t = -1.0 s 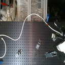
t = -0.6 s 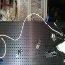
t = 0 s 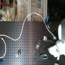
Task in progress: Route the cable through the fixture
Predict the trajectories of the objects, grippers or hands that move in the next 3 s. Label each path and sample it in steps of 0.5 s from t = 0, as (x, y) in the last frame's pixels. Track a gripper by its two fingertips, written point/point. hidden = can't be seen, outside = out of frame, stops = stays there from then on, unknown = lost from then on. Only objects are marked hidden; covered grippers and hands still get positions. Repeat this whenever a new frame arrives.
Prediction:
white cable with red band: (23, 30) (23, 30) (23, 30) (23, 29) (22, 29) (22, 28) (22, 28)
robot's right gripper: (53, 42)/(54, 41) (52, 41)/(53, 41) (53, 40)/(54, 40) (53, 39)/(53, 39) (52, 38)/(52, 38) (50, 39)/(51, 39) (49, 37)/(50, 37)

